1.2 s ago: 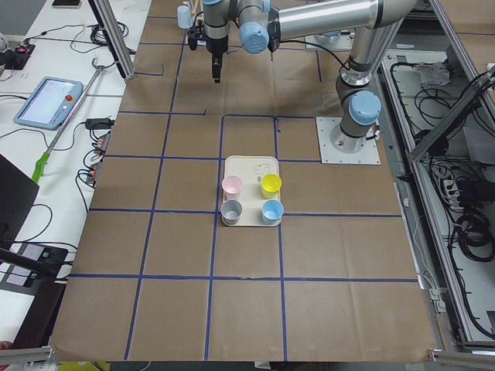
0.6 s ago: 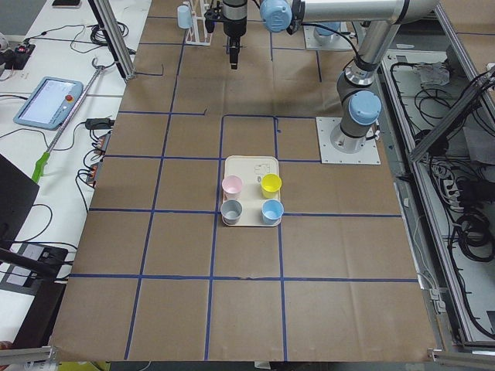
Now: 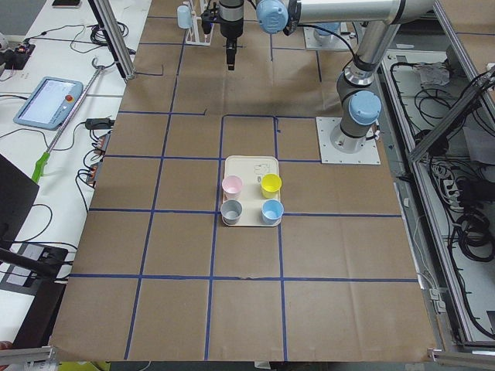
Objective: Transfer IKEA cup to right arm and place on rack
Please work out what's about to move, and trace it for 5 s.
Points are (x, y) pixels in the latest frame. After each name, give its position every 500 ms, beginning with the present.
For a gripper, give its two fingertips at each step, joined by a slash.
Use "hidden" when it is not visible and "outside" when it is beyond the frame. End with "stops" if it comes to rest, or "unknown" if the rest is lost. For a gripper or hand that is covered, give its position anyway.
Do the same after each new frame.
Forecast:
robot's right gripper: outside outside outside outside outside outside outside outside (235, 1)/outside outside outside

